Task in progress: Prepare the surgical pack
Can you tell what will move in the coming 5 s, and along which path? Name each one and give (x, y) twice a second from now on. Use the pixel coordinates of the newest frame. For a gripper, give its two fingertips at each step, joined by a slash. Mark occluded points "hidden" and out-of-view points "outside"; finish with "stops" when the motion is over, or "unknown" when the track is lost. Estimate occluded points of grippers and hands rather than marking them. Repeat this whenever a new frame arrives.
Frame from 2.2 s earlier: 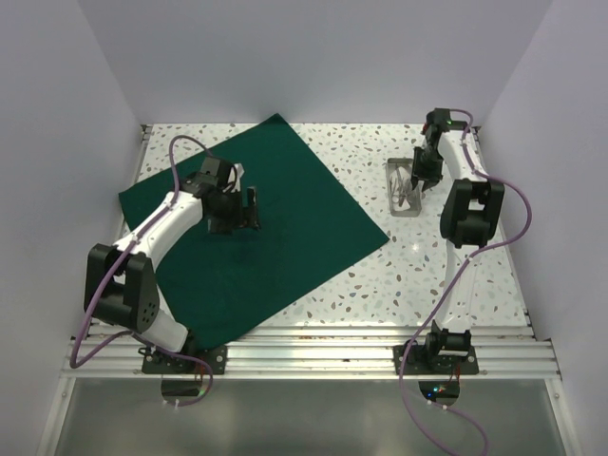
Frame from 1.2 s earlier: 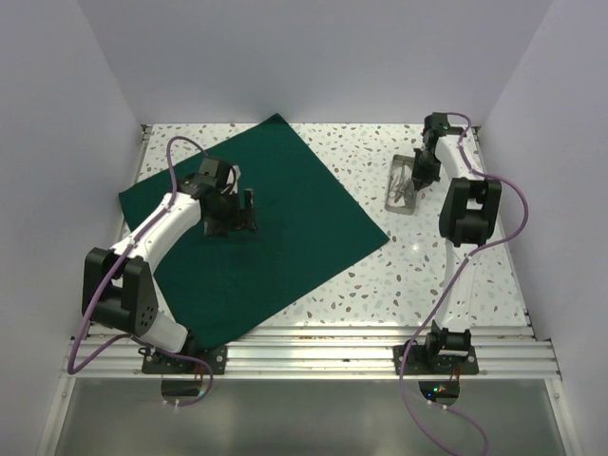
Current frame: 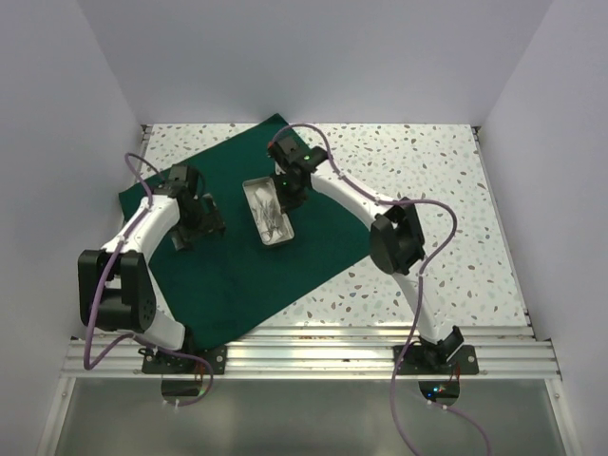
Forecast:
metal instrument tray: (268, 211) (267, 228) (273, 227) (291, 222) (325, 213) (340, 209) (340, 210) (334, 211) (305, 210) (301, 203) (302, 203)
dark green cloth: (251, 228) (251, 228) (257, 227) (277, 224) (303, 222) stops
robot's left gripper: (194, 248)/(221, 235) (198, 259)/(221, 248) (218, 258)/(223, 255) (262, 254)/(266, 252) (266, 250)/(279, 244) (220, 239)/(234, 231) (229, 235)/(242, 227) (226, 239)/(240, 231) (214, 243)/(230, 236) (234, 235)/(243, 231) (259, 222)/(268, 217)
robot's right gripper: (284, 211)/(284, 211) (278, 228)/(287, 225) (328, 212)/(333, 211) (346, 225)/(347, 225) (396, 206)/(398, 206) (383, 206)/(397, 208) (371, 208)/(376, 208) (360, 229)/(361, 229) (307, 228)/(309, 229) (324, 198)/(327, 199) (338, 181)/(341, 182)

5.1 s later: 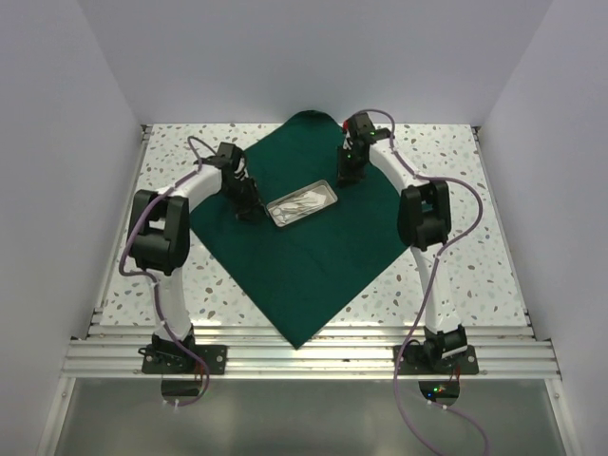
robot's left gripper: (259, 220)/(268, 216) (263, 216)/(272, 211) (260, 214)/(271, 209) (245, 214)/(256, 209) (247, 208)/(258, 202) (257, 217)/(267, 212) (258, 227)/(268, 222) (255, 210)/(263, 206) (264, 212)/(268, 209) (267, 222)/(271, 220) (263, 219)/(270, 215)
robot's right gripper: (337, 185)/(340, 186) (342, 207)/(345, 207) (340, 220)/(343, 221) (341, 209)/(345, 210) (342, 196)/(346, 196) (341, 204)/(345, 204) (337, 212)/(341, 212) (343, 208)/(347, 209) (337, 215)/(341, 215) (333, 221)/(337, 221) (342, 213)/(346, 213)

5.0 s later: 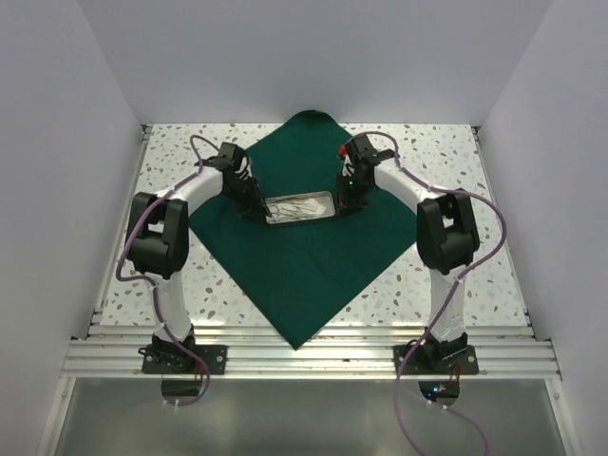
dark green cloth: (307, 220) (307, 220) (307, 220) (307, 220) (307, 220) (307, 220) (307, 220) (307, 220) (307, 220) (307, 216) (308, 201)
robot's left gripper: (264, 219)/(271, 216) (262, 200)/(266, 198) (270, 199)/(273, 198) (270, 203)/(273, 202) (267, 206)/(275, 202) (242, 198)/(257, 191) (211, 221)/(229, 211) (207, 224)/(225, 213) (210, 228)/(228, 217) (208, 230)/(226, 220) (192, 220)/(211, 209)
robot's right gripper: (338, 216)/(343, 216) (342, 195)/(343, 195) (338, 210)/(338, 210) (338, 214)/(339, 214) (338, 214)/(339, 214) (350, 211)/(358, 211) (309, 336)/(321, 319) (287, 354)/(298, 337) (288, 344)/(292, 338) (295, 332)/(295, 332) (290, 192)/(290, 192)

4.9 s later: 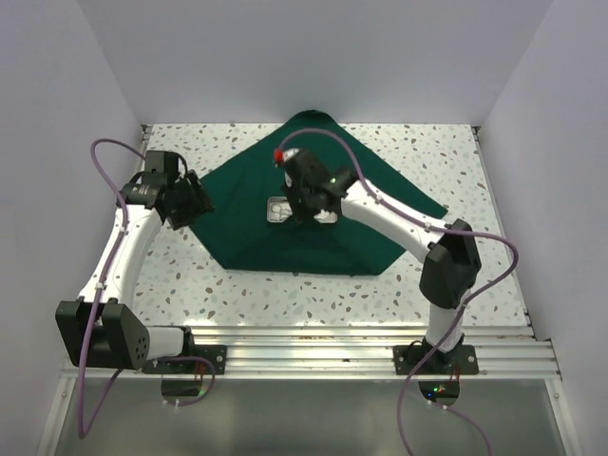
dark green cloth: (308, 203) (308, 195) (309, 188) stops
robot's left gripper: (194, 220)/(213, 210) (192, 221)/(211, 209) (193, 219)/(212, 207) (194, 210)/(213, 197) (197, 212)/(215, 199) (196, 209)/(215, 195) (180, 208)/(197, 193) (180, 205)/(199, 188) (167, 211)/(182, 196) (168, 202)/(180, 191) (175, 199)/(180, 195)
robot's right gripper: (296, 217)/(296, 217) (291, 175)/(291, 175) (311, 146)/(311, 146) (310, 154)/(310, 154) (306, 156)/(306, 156) (305, 158)/(305, 158) (310, 165)/(311, 165) (303, 163)/(317, 162) (308, 143)/(327, 146) (325, 147)/(343, 151) (325, 159)/(343, 163)

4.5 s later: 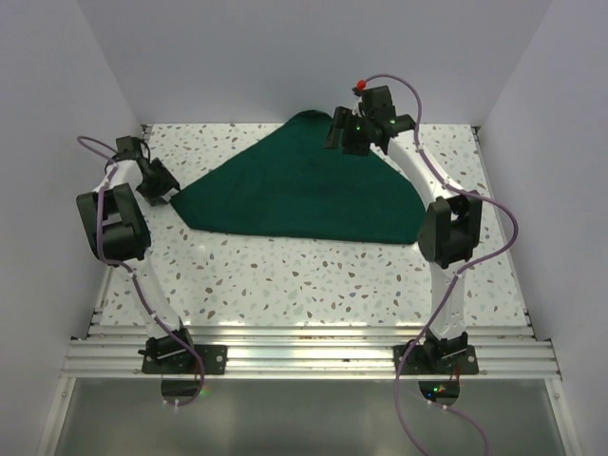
dark green cloth: (309, 188) (310, 188) (311, 188) (317, 187) (333, 186) stops
robot's left gripper: (168, 202)/(180, 191) (176, 199)/(179, 195) (182, 197)/(182, 197) (215, 165)/(215, 165) (298, 162)/(298, 162) (321, 182)/(321, 182) (328, 187)/(328, 187) (316, 189)/(334, 182) (290, 192)/(291, 192) (299, 202)/(299, 202) (297, 230)/(297, 230)
robot's right gripper: (324, 147)/(343, 151) (325, 161)/(344, 165) (347, 200)/(363, 203) (355, 210)/(369, 212) (357, 215)/(370, 218) (356, 215)/(370, 218) (356, 215)/(370, 218) (357, 212)/(370, 216) (337, 190)/(352, 197) (329, 194)/(339, 202) (350, 191)/(361, 199)

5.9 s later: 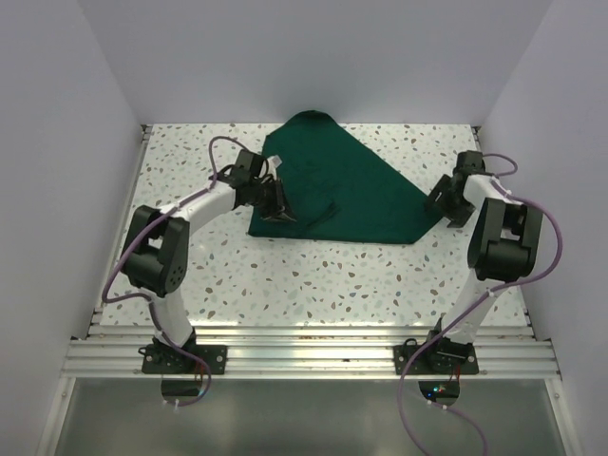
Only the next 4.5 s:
dark green cloth: (335, 186) (335, 186) (332, 186) (311, 182) (300, 180) stops
robot's left gripper: (294, 219)/(295, 218) (286, 216)/(287, 215) (249, 194)/(250, 194) (238, 216)/(239, 215) (245, 219)/(246, 219) (247, 221)/(248, 220) (247, 223)/(248, 222) (245, 221)/(247, 220) (237, 207)/(254, 197) (250, 194)/(253, 192)
robot's right gripper: (427, 212)/(448, 225) (434, 204)/(443, 210) (427, 205)/(427, 205) (319, 139)/(319, 140) (279, 166)/(279, 166) (269, 173)/(269, 173) (258, 170)/(259, 170) (260, 179)/(260, 179) (253, 184)/(269, 187) (304, 161)/(305, 161)

